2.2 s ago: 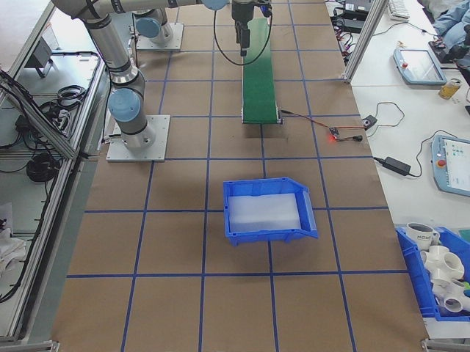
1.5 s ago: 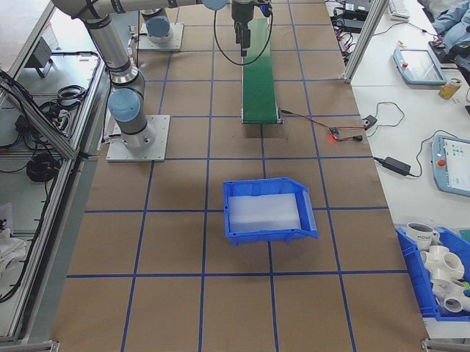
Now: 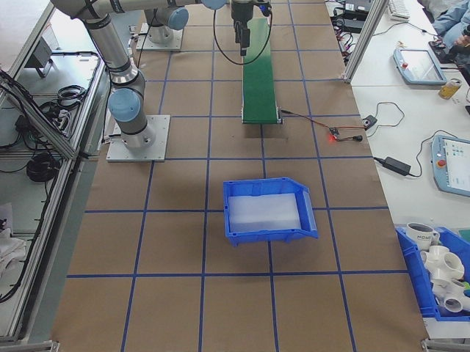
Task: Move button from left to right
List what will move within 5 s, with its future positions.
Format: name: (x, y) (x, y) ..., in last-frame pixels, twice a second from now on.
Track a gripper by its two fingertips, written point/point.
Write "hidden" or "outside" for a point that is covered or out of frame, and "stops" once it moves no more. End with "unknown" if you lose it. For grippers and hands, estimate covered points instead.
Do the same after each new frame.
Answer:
robot's left gripper: outside outside outside/(227, 3) (227, 1)/(227, 1) outside outside (253, 4)/(253, 4) (258, 13)/(258, 13) (258, 18)/(258, 21) (259, 13)/(257, 20) (257, 4)/(256, 11)

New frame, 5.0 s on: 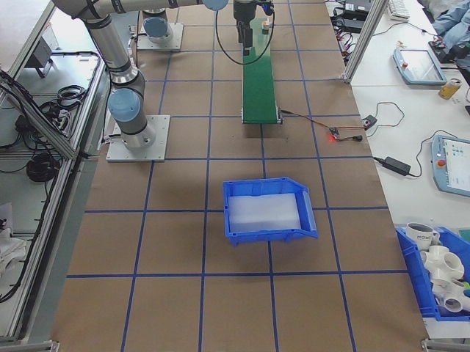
small red and grey push button: (265, 26) (266, 31) (267, 37) hidden hidden hidden hidden hidden (272, 76) (274, 91) (276, 108)
robot's left gripper: (258, 5)/(256, 12) outside outside outside outside outside outside outside outside stops
robot's right gripper: (242, 44)/(247, 56) (246, 43)/(250, 55) (252, 40)/(256, 53) (267, 41)/(271, 54) (272, 51)/(276, 65) (272, 67)/(275, 82) (271, 69)/(272, 85) (274, 67)/(272, 82) (274, 66)/(272, 81) (271, 84)/(271, 84) (270, 93)/(270, 93)

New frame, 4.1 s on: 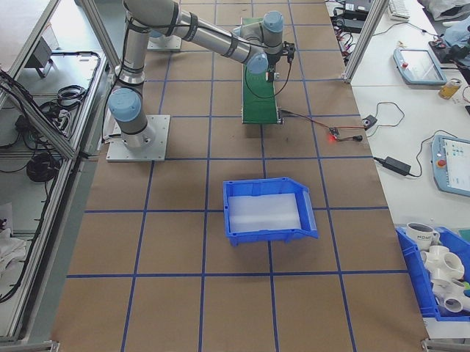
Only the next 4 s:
small red and grey push button: (272, 76) (274, 94) (276, 111) (278, 129) (278, 164) (278, 199) (276, 207) (274, 208) (272, 209)
robot's right gripper: (273, 68)/(272, 82) (270, 86)/(270, 86) (272, 96)/(272, 96) (272, 132)/(272, 132) (276, 177)/(277, 178) (269, 193)/(277, 211) (264, 194)/(274, 214) (259, 153)/(271, 172) (266, 92)/(278, 107)

